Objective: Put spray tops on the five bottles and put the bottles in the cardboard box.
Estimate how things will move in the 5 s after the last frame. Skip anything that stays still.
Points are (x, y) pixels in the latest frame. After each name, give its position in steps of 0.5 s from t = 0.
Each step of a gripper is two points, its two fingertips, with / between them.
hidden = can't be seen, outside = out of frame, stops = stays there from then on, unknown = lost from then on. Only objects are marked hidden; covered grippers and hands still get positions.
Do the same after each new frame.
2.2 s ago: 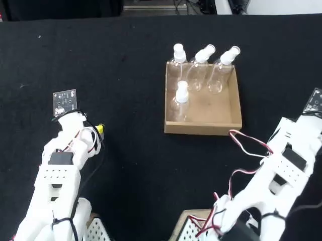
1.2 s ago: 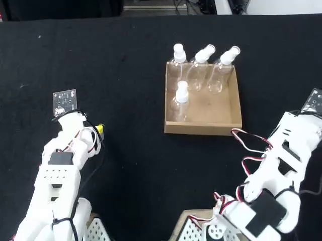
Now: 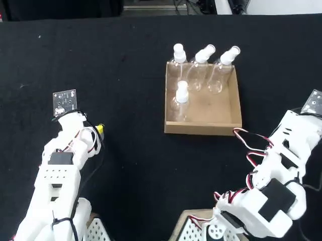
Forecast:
clear spray bottle with white top: hidden hidden hidden (259, 91) (232, 95) (224, 95) (222, 94) (220, 96) (218, 98) (221, 100) (224, 102)
right gripper: (296, 109)/(310, 121) (281, 100)/(298, 111) (266, 91)/(286, 101) (244, 86)/(267, 94) (217, 92)/(240, 97) (211, 91)/(233, 95) (209, 91)/(231, 94) (207, 94)/(230, 96) (206, 97)/(228, 98) (208, 99)/(234, 99) (210, 101)/(240, 101)

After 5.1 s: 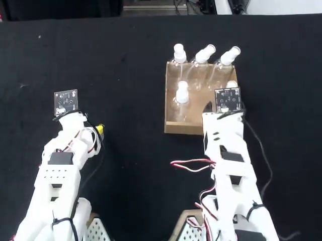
left gripper: (82, 136)/(88, 135) (82, 136)/(88, 135) (82, 136)/(88, 135) (80, 136)/(85, 135) (76, 136)/(81, 135) (73, 122)/(77, 122) (71, 128)/(76, 127) (72, 154)/(76, 153) (72, 166)/(76, 165) stops
right gripper: (210, 101)/(242, 101) (210, 105)/(244, 105) (209, 109)/(247, 109) (209, 119)/(245, 121) (209, 132)/(242, 135) (206, 151)/(233, 153) (208, 163)/(229, 163) (208, 164)/(223, 164) (208, 166)/(216, 166) stops

